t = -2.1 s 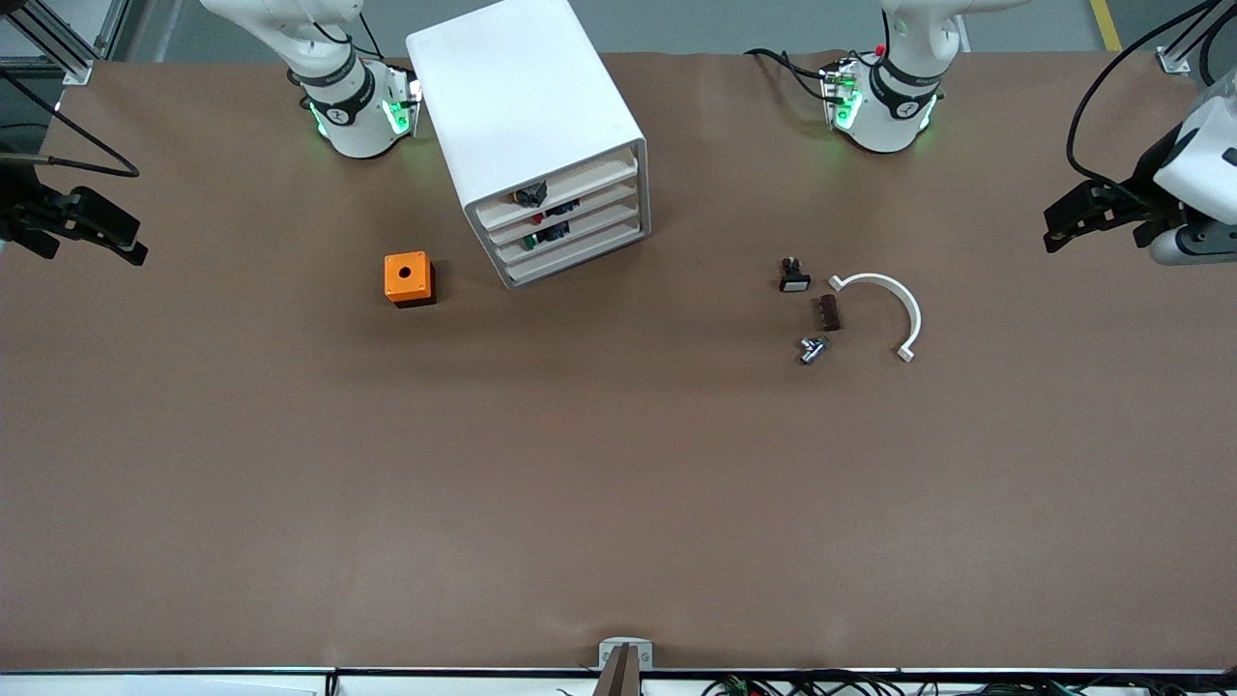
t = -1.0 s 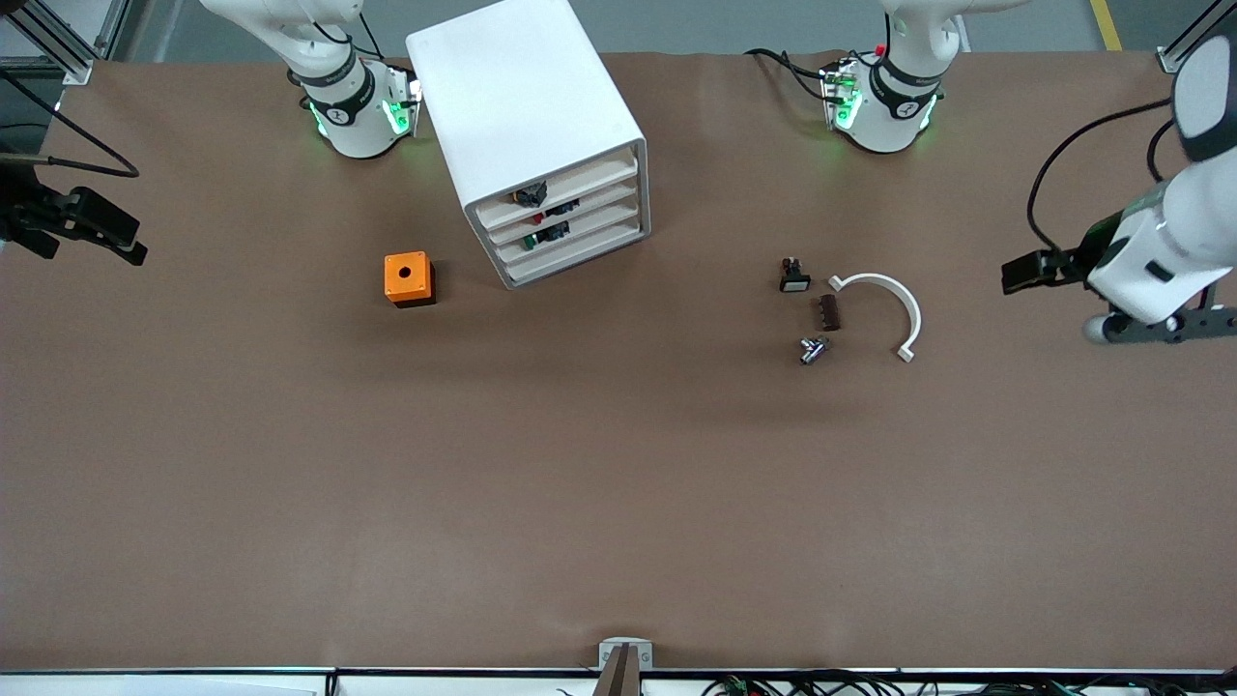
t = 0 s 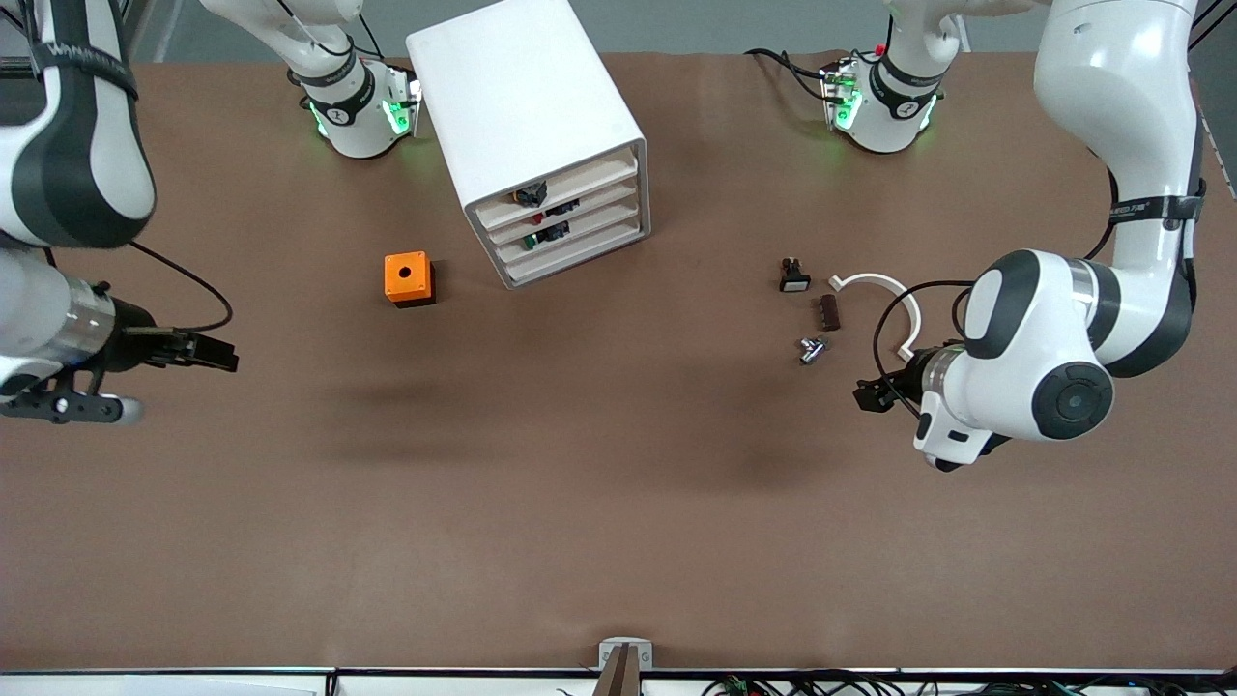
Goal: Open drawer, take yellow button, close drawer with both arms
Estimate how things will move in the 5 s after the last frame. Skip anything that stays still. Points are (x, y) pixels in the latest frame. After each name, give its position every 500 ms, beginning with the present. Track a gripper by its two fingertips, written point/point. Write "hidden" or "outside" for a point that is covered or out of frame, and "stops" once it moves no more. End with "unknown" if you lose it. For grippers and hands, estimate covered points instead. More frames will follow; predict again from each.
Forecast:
white top drawer: (549, 166) (549, 166) (549, 166) (549, 166) (549, 166) (549, 166) (549, 166) (549, 166) (552, 173) (571, 208) (575, 223)
yellow button with black body: (528, 195) (528, 195) (528, 195) (528, 195) (528, 195) (528, 195) (528, 195) (528, 195) (532, 202) (553, 240) (555, 262)
robot's left gripper: (863, 386)/(916, 358) (827, 384)/(871, 344) (788, 373)/(815, 320) (744, 335)/(754, 276) (690, 306)/(684, 255) (649, 275)/(637, 233) (615, 237)/(606, 207) (588, 202)/(580, 173) (580, 185)/(575, 169) (605, 224)/(604, 219) (623, 272)/(619, 254)
robot's right gripper: (167, 360)/(232, 363) (209, 393)/(263, 400) (214, 399)/(267, 407) (264, 371)/(313, 375) (272, 369)/(320, 371) (213, 347)/(268, 349) (138, 306)/(202, 309) (141, 291)/(207, 295) (119, 291)/(189, 296) (112, 291)/(184, 296) (131, 286)/(201, 300)

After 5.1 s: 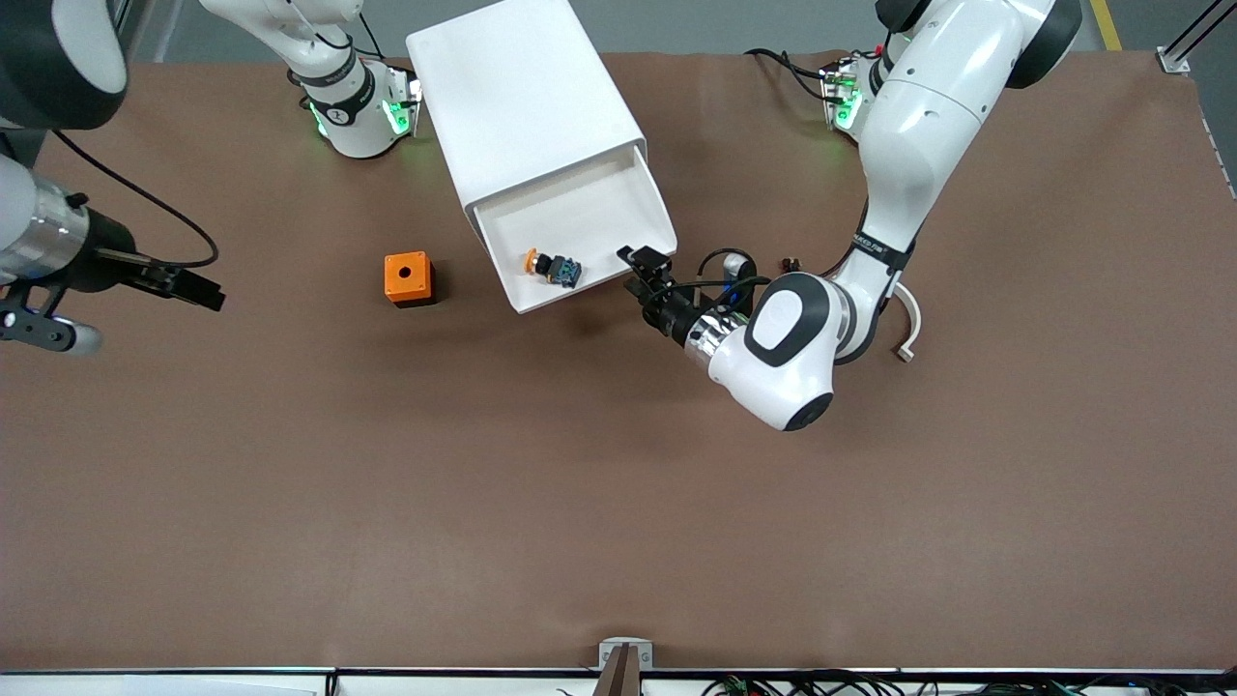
robot's left gripper: (626, 278)/(620, 251) (691, 337)/(683, 292) (737, 365)/(737, 309) (752, 374)/(756, 315) (750, 371)/(759, 311) (753, 367)/(763, 308) (751, 365)/(762, 306) (752, 365)/(764, 305) (747, 360)/(760, 301) (755, 359)/(772, 301) (745, 352)/(769, 295)
robot's right gripper: (151, 282)/(219, 302) (276, 270)/(330, 307) (395, 247)/(443, 290) (478, 252)/(540, 263) (490, 293)/(549, 264) (527, 278)/(577, 243) (528, 290)/(573, 256) (532, 290)/(571, 260) (544, 284)/(563, 269) (525, 281)/(549, 267) (388, 357)/(417, 350)

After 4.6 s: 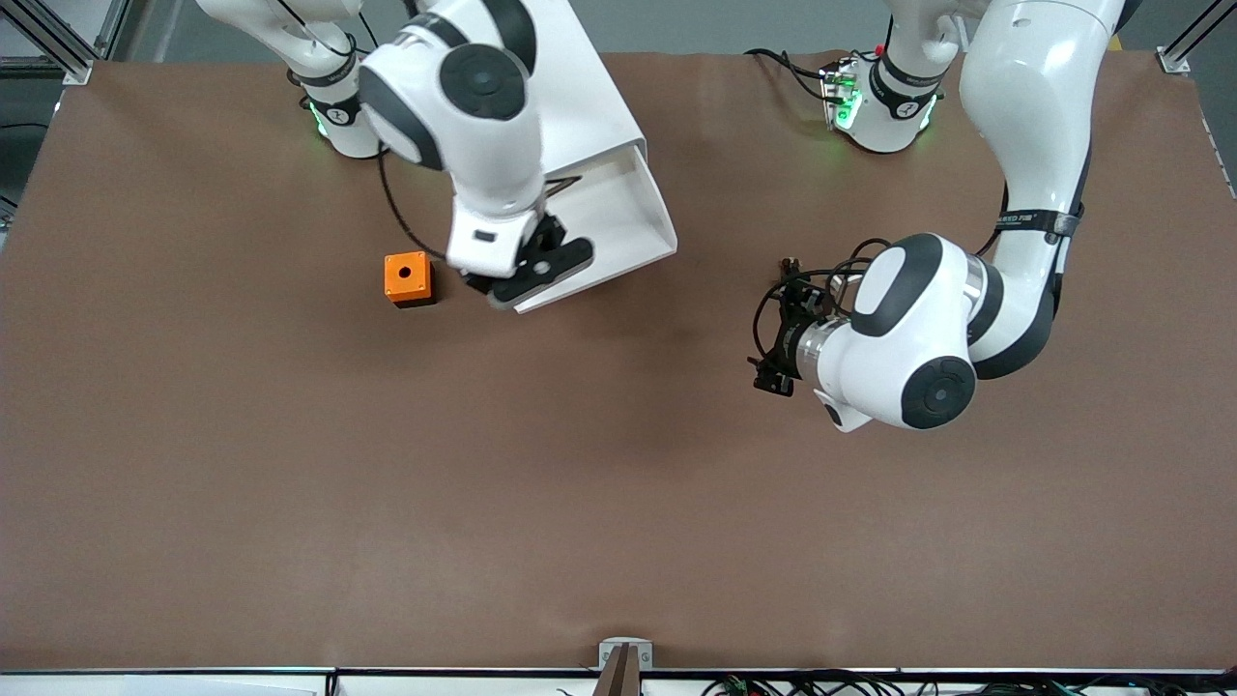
white top drawer: (576, 226) (576, 226) (576, 226) (576, 226) (576, 226) (570, 218) (558, 189) (550, 169) stops
yellow button with black body: hidden hidden (290, 408) (276, 435) (278, 442) (283, 443) (290, 443) stops
robot's left gripper: (752, 357)/(771, 299) (746, 351)/(773, 295) (731, 357)/(770, 309) (655, 345)/(703, 308) (607, 315)/(662, 296) (586, 286)/(642, 273) (563, 247)/(617, 233) (545, 214)/(597, 200) (554, 238)/(606, 219) (706, 377)/(753, 339) (900, 407)/(945, 360)
robot's right gripper: (504, 292)/(529, 279) (362, 372)/(392, 366) (276, 424)/(305, 424) (257, 449)/(284, 451) (259, 452)/(284, 454) (265, 453)/(289, 454) (278, 454)/(300, 455) (277, 453)/(304, 454) (254, 456)/(306, 460) (225, 425)/(285, 429) (184, 369)/(247, 374)

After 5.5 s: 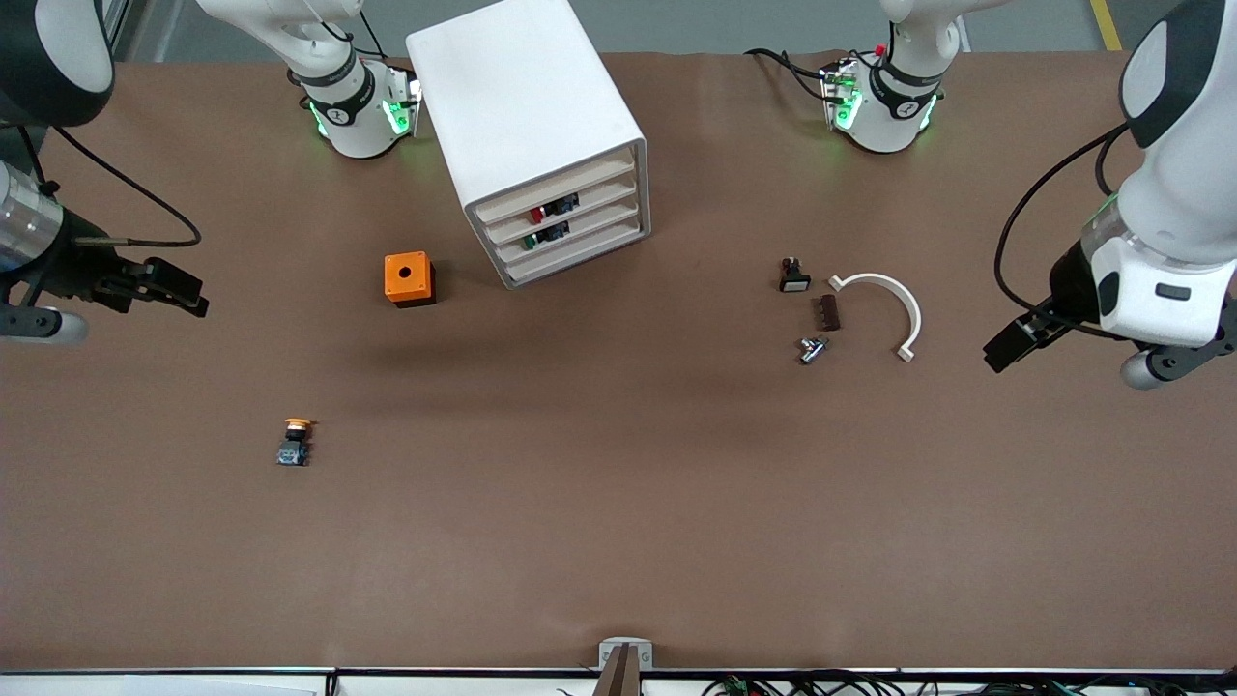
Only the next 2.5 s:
robot's left gripper: (994, 366)/(1056, 328) (1061, 312)/(1139, 286) (1101, 256)/(1187, 245) (1086, 222)/(1173, 215) (1045, 213)/(1128, 210) (1038, 217)/(1120, 213)
robot's right gripper: (132, 306)/(203, 309) (113, 277)/(184, 282) (103, 278)/(174, 284) stops

